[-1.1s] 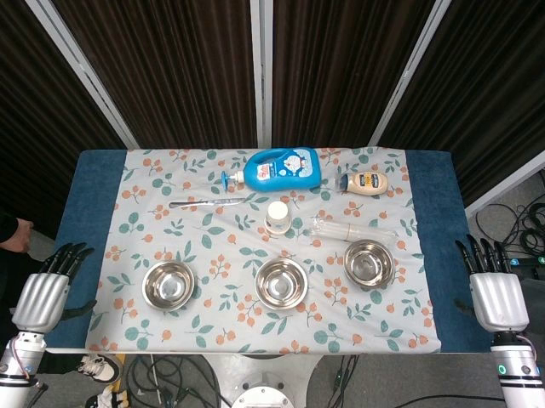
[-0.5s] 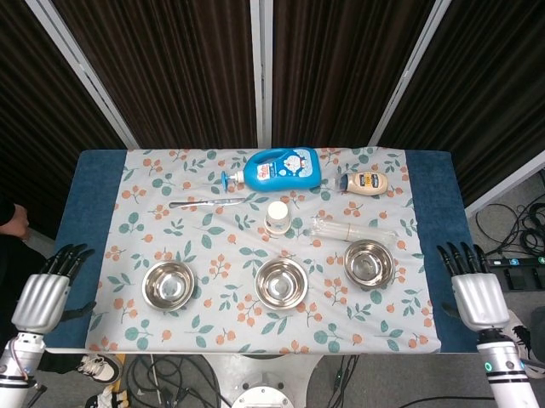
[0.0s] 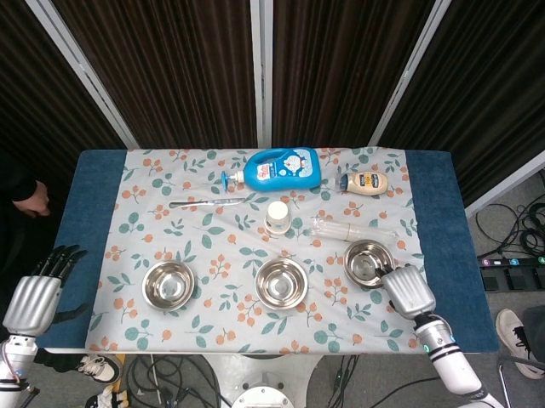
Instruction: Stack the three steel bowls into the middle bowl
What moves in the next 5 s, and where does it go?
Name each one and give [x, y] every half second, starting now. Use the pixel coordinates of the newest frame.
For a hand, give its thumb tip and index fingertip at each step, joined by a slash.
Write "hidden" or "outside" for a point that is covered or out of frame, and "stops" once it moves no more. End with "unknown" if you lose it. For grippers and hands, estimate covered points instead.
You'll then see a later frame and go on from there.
steel bowl: [369, 263] [369, 263] [369, 263] [354, 263] [315, 263] [291, 273] [282, 283] stops
left robot hand: [88, 305]/[87, 251] [87, 306]/[85, 253] [87, 307]/[87, 254] [86, 307]/[86, 253] [82, 305]/[82, 250] [82, 302]/[80, 249] [81, 301]/[78, 248] [95, 305]/[96, 253] [133, 331]/[157, 289] [154, 309]/[170, 292] [159, 309]/[170, 297]
right robot hand: [387, 300]/[376, 270] [374, 288]/[365, 265] [368, 286]/[360, 262] [350, 286]/[342, 262] [313, 286]/[303, 265] [293, 293]/[282, 275] [288, 299]/[277, 283] [301, 278]/[287, 255] [358, 256]/[347, 215] [386, 251]/[381, 212] [394, 248]/[391, 209]

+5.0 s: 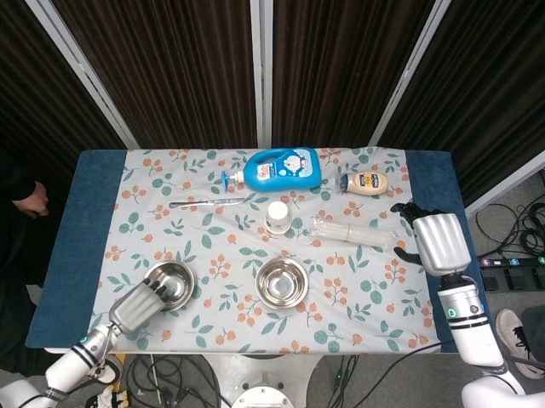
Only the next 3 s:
steel bowl: [168, 286] [168, 286] [174, 288] [188, 286] [206, 280] [256, 279] [280, 281]
left robot hand: [159, 309]/[170, 297] [168, 307]/[179, 294] [172, 309]/[183, 295] [184, 307]/[196, 293] [201, 300]/[214, 286] [251, 299]/[263, 285] [274, 301]/[287, 288]
right robot hand: [394, 248]/[391, 209] [399, 249]/[396, 210] [404, 249]/[402, 210] [407, 248]/[406, 210] [411, 248]/[410, 208] [427, 245]/[431, 203] [443, 243]/[450, 201]

